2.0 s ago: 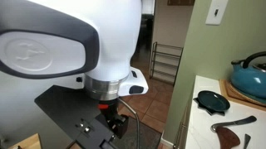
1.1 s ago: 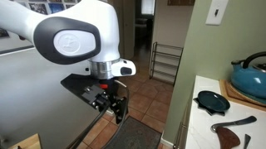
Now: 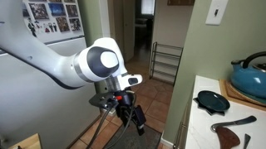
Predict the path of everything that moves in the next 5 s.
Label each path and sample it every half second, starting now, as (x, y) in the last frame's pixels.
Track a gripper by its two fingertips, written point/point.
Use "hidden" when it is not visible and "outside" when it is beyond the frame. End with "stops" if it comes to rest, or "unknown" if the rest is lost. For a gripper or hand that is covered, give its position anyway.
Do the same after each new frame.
gripper: (142, 134)/(128, 128) (149, 134)/(135, 131) (160, 142)/(145, 138) (171, 145)/(155, 142) (178, 146)/(162, 143) (179, 145)/(163, 143) (179, 145)/(162, 144) (178, 145)/(161, 143) (176, 144)/(158, 140) (171, 141)/(154, 136) (168, 140)/(152, 134)

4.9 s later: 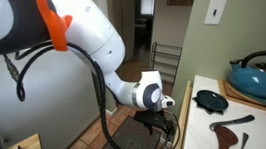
wooden cutlery drawer: (182, 123) (175, 122) (165, 120) (163, 120) stops
gripper: (168, 140)/(152, 135) (155, 133)/(141, 128) (139, 126)/(127, 122) (138, 125)/(126, 121) (138, 125)/(125, 121) (137, 123)/(125, 119) (140, 113)/(129, 110) (142, 107)/(131, 104) (150, 102)/(137, 98) (157, 108)/(143, 102) (158, 108)/(144, 102)

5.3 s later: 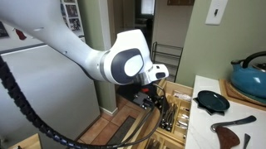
gripper: (163, 115)/(148, 108) (167, 137)/(155, 128) outside/(147, 147) outside outside outside outside outside outside outside outside

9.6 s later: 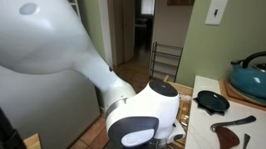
gripper: outside outside outside outside outside outside outside outside/(144, 147) (143, 147)/(142, 146) outside/(141, 143) outside/(142, 138)

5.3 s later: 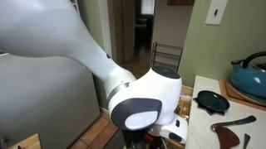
gripper: outside/(145, 145) outside outside outside outside outside outside outside outside outside outside

